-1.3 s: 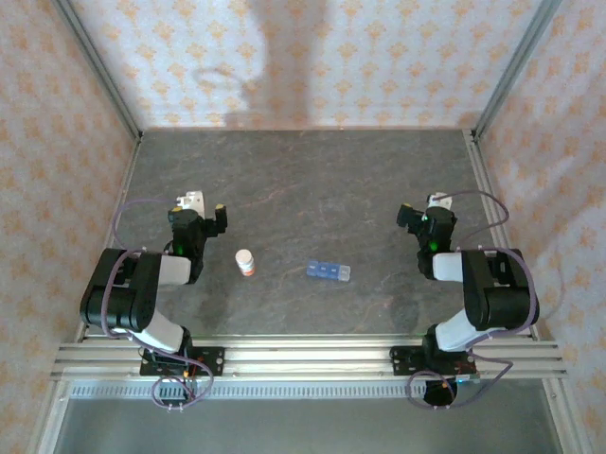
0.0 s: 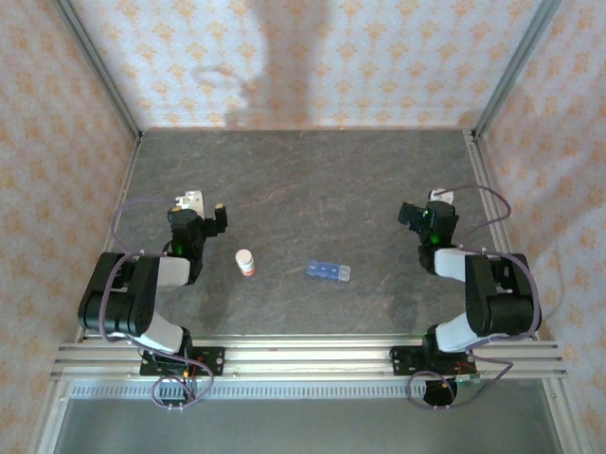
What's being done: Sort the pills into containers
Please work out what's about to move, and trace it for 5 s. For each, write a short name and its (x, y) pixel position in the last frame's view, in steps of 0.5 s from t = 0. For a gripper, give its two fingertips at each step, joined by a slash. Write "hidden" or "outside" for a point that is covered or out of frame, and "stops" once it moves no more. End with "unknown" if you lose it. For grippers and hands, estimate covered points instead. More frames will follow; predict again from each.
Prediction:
blue pill organizer: (328, 271) (328, 271) (328, 271) (328, 271) (328, 271) (331, 270) (336, 267) (339, 263) (338, 263) (336, 264) (334, 256)
robot's left gripper: (184, 208)/(217, 206) (166, 195)/(202, 188) (171, 202)/(203, 188) (186, 212)/(217, 199) (192, 205)/(223, 193) (194, 203)/(224, 190) (196, 203)/(226, 190) stops
robot's right gripper: (411, 205)/(442, 213) (436, 181)/(463, 201) (356, 208)/(386, 214) (317, 260)/(347, 247) (319, 270)/(347, 252) (319, 274)/(346, 255) (324, 258)/(354, 246) (333, 244)/(365, 239) (327, 263)/(357, 259) (324, 270)/(350, 265) (334, 268)/(350, 266)

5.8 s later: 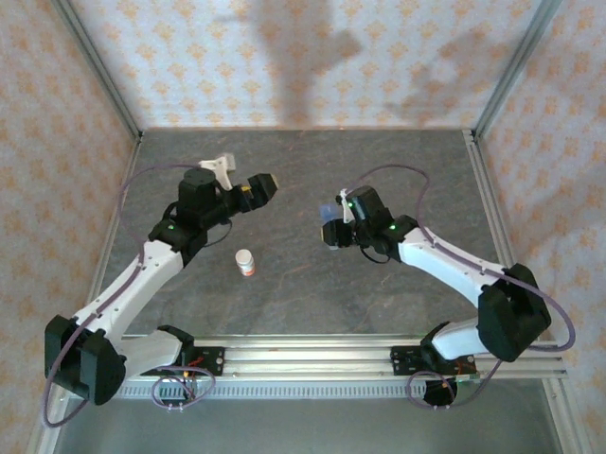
robot's left gripper: (249, 189)/(274, 180) (293, 204)/(315, 197) (309, 211)/(330, 205) (313, 214)/(333, 208) (317, 217)/(338, 212) (308, 212)/(330, 206) (312, 213)/(334, 207) (315, 214)/(337, 208) (316, 215)/(339, 208) (319, 211)/(341, 205) (311, 209)/(334, 202)

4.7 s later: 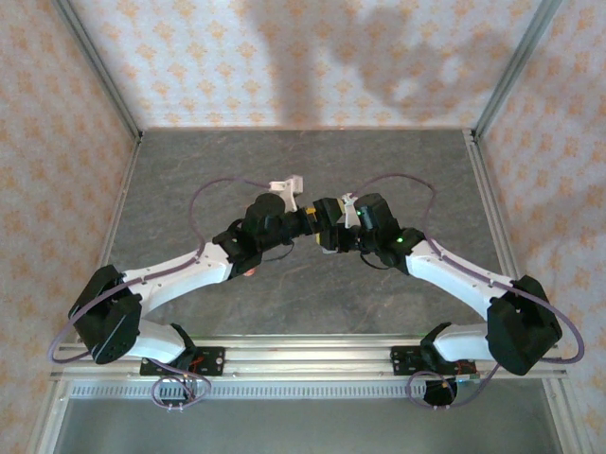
blue pill organizer: (326, 229) (326, 229) (326, 229) (326, 228) (327, 229) (326, 233) (320, 241) (314, 250) (315, 253) (321, 248) (326, 243)
robot's left gripper: (319, 210)/(341, 204) (311, 210)/(335, 203) (314, 213)/(338, 206) (317, 209)/(340, 202) (320, 210)/(343, 201) (316, 198)/(336, 189) (251, 197)/(277, 184) (241, 200)/(268, 188) (244, 199)/(272, 188) (245, 193)/(274, 183) (255, 185)/(286, 183)
robot's right gripper: (320, 235)/(329, 234) (320, 234)/(329, 233) (320, 234)/(329, 233) (320, 234)/(329, 233) (321, 235)/(330, 234) (320, 235)/(329, 234) (322, 246)/(331, 245) (312, 259)/(321, 254) (314, 264)/(334, 254) (342, 249)/(364, 242) (347, 233)/(371, 231)

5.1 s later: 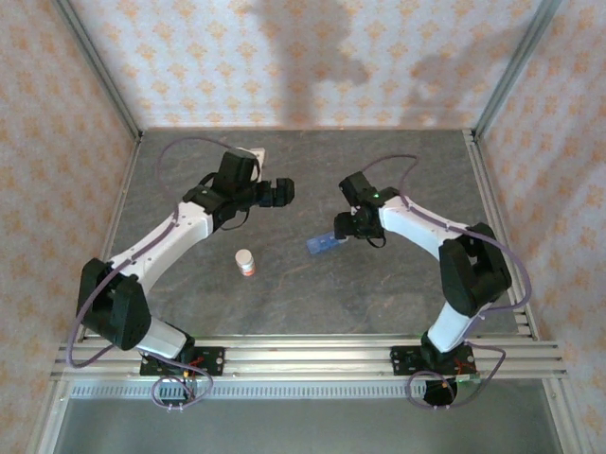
robot's left gripper: (257, 187)/(289, 188) (275, 214)/(304, 230) (286, 225)/(310, 246) (292, 231)/(315, 254) (296, 232)/(318, 254) (290, 224)/(313, 244) (288, 222)/(312, 242) (284, 215)/(309, 234) (286, 204)/(311, 222) (286, 208)/(310, 226) (282, 186)/(311, 199)
robot's right gripper: (343, 233)/(367, 231) (331, 234)/(355, 235) (331, 236)/(354, 238) (330, 237)/(353, 239) (330, 237)/(352, 240) (329, 237)/(351, 239) (328, 236)/(350, 239) (328, 236)/(349, 238) (327, 236)/(348, 239) (327, 236)/(348, 239) (326, 226)/(348, 228)

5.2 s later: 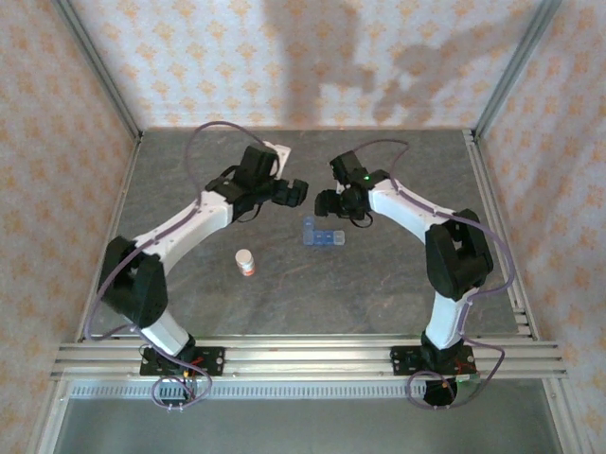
white pill bottle with orange label: (245, 263) (245, 263) (245, 263) (245, 263) (249, 259) (254, 254) (259, 248) (288, 207) (321, 181) (333, 182) (329, 188)
robot's left gripper: (269, 177)/(301, 187) (212, 192)/(246, 190) (169, 217)/(196, 197) (167, 220)/(191, 198) (170, 221)/(192, 198) (172, 222)/(195, 200) (175, 216)/(196, 194) (205, 193)/(231, 182) (267, 186)/(293, 197) (310, 194)/(329, 219) (314, 182)/(332, 208)
robot's right gripper: (321, 211)/(344, 213) (291, 212)/(325, 207) (239, 232)/(270, 219) (234, 264)/(257, 247) (236, 265)/(257, 250) (240, 266)/(254, 256) (252, 255)/(264, 249) (283, 206)/(296, 204) (323, 174)/(335, 175) (338, 175)/(349, 177) (329, 184)/(339, 186)

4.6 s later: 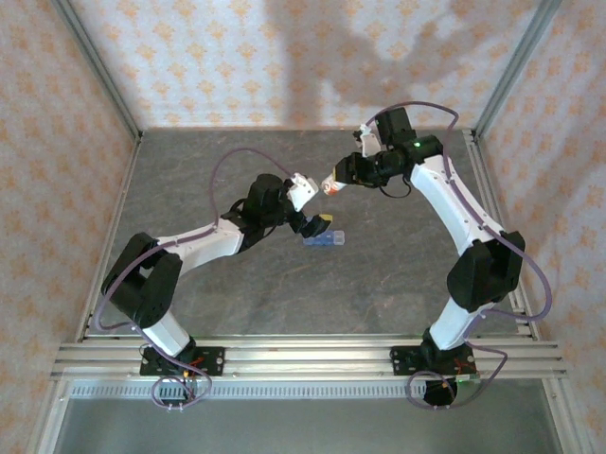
white pill bottle with orange label: (334, 184) (328, 189) (322, 195) (320, 196) (318, 197) (311, 183) (306, 174) (308, 177) (309, 180) stops
robot's left gripper: (311, 190)/(330, 216) (314, 183)/(332, 208) (315, 185)/(331, 207) (317, 187)/(329, 204) (319, 191)/(327, 201) (311, 184)/(321, 193) (306, 176)/(316, 184) (310, 180)/(318, 188) (310, 182)/(318, 190) (311, 183)/(320, 192) (316, 181)/(324, 189)
robot's right gripper: (336, 178)/(347, 180) (328, 186)/(338, 188) (323, 191)/(332, 194) (319, 191)/(327, 194) (319, 191)/(327, 195) (328, 179)/(343, 190) (344, 174)/(358, 190) (322, 155)/(338, 168) (307, 161)/(322, 170) (308, 167)/(316, 171) (309, 168)/(319, 169)

